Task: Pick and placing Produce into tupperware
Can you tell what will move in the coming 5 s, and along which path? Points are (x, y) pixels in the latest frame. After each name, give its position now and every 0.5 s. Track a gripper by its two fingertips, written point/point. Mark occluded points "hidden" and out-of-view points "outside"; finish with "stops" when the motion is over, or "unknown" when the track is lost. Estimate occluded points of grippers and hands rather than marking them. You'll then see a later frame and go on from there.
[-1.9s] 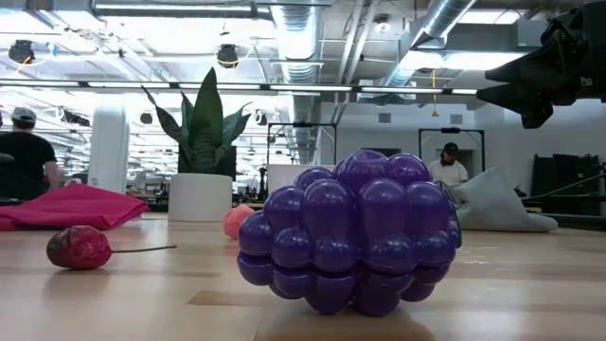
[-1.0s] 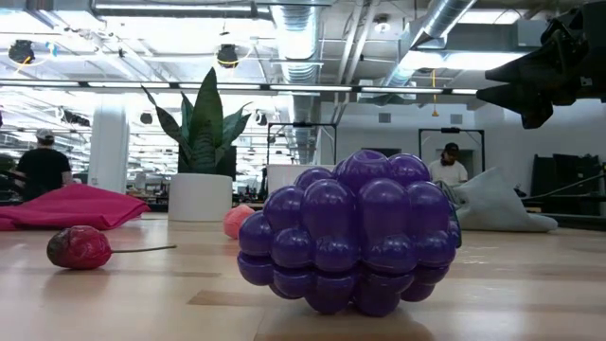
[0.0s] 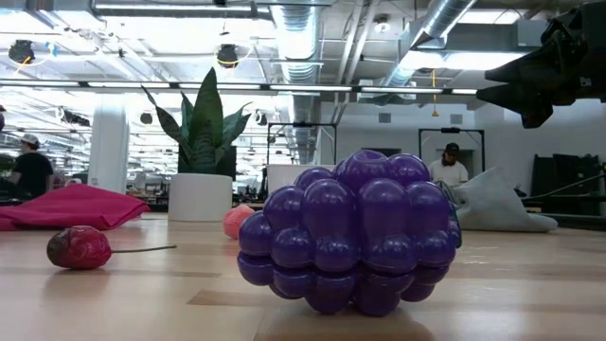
red strawberry: hidden (324, 49) (314, 135) (306, 162) hidden (334, 134) hidden hidden hidden hidden hidden
robot's left gripper: outside (313, 55)/(313, 55) (301, 136)/(301, 136) (293, 160)/(293, 160) (297, 175)/(297, 175) (317, 137)/(317, 137) (321, 162)/(321, 162) (328, 167)/(329, 166) (345, 140)/(348, 135) (342, 7)/outside outside

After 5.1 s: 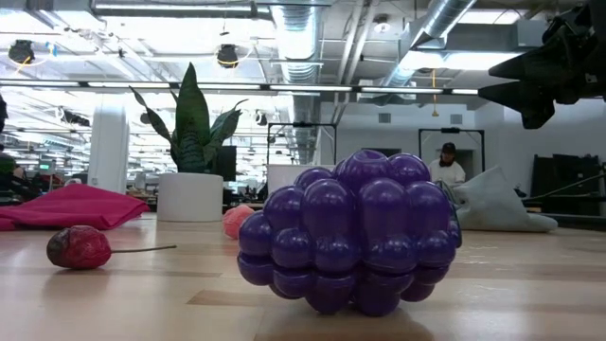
purple toy grapes: (349, 232) (349, 232) (349, 232) (349, 232) (349, 232) (349, 232) (349, 232) (349, 232) (335, 211) (301, 158) (273, 116)
robot's right gripper: (488, 72)/(478, 94) (493, 64)/(479, 87) (500, 43)/(481, 71) (502, 25)/(477, 56) (454, 14)/(436, 44) outside/(384, 10) (390, 32)/(361, 94) (402, 69)/(354, 140) (423, 185)/(359, 213) (429, 270)/(369, 261) (338, 87)/(309, 139)

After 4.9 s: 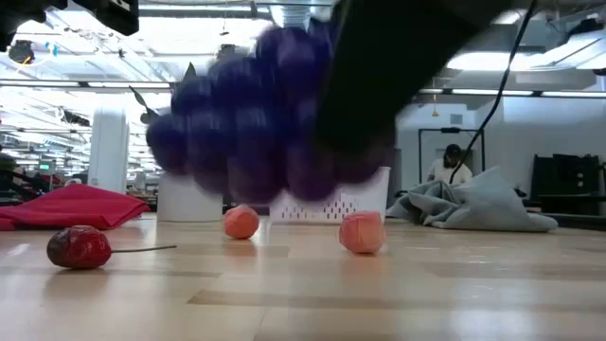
purple toy grapes: (273, 116) hidden hidden hidden hidden hidden (330, 104) (327, 131) (329, 171) (333, 195) (336, 204)
robot's right gripper: (353, 126)/(320, 169) (257, 4)/(248, 58) outside outside outside outside (320, 83)/(330, 90) (320, 133)/(329, 141) (330, 172)/(339, 178) (326, 177)/(338, 182) (332, 138)/(342, 147)

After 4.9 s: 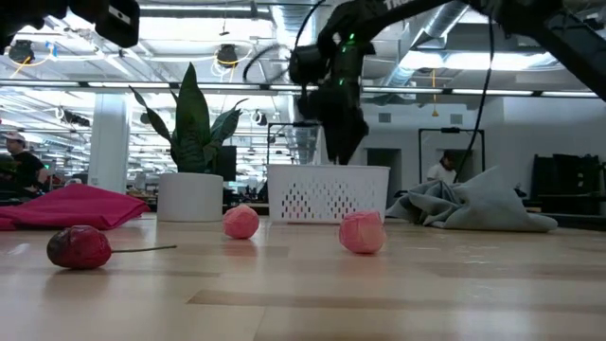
robot's left gripper: outside outside outside outside (188, 25)/outside (232, 77)/(221, 42) (201, 139)/(194, 108) (173, 203)/(167, 184) (175, 200)/(169, 182) (164, 233)/(151, 227) (179, 235)/(163, 253)
robot's right gripper: (331, 157)/(341, 165) (360, 16)/(367, 38) outside outside outside outside outside stops

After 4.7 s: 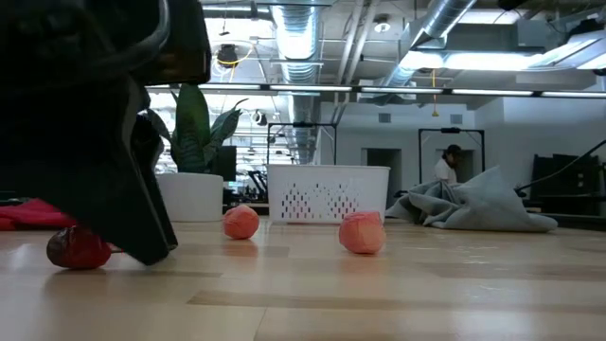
dark red cherry with stem: (80, 247) (77, 247) (74, 247) (72, 246) hidden hidden hidden hidden (283, 25) (315, 98) (329, 139)
robot's left gripper: (168, 253)/(154, 264) (164, 241)/(146, 259) (143, 260)/(138, 264) (163, 242)/(163, 242) outside outside outside outside (298, 25)/(298, 25) (332, 95)/(332, 95) (340, 153)/(340, 153)

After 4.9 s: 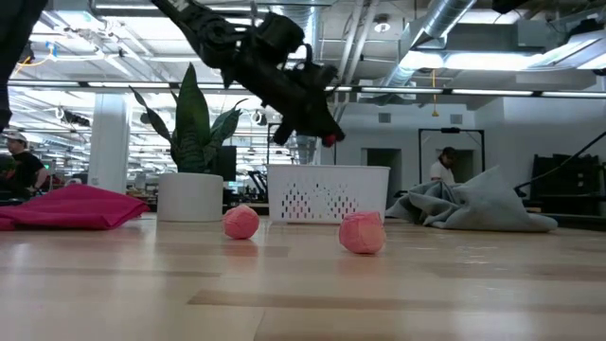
robot's left gripper: (342, 139)/(342, 139) (335, 177)/(336, 176) (343, 149)/(354, 137) (330, 2)/outside outside outside outside outside outside outside outside
robot's right gripper: outside outside outside outside outside outside outside/(269, 28) (87, 52)/(130, 93) outside/(20, 137) outside/(6, 139) outside

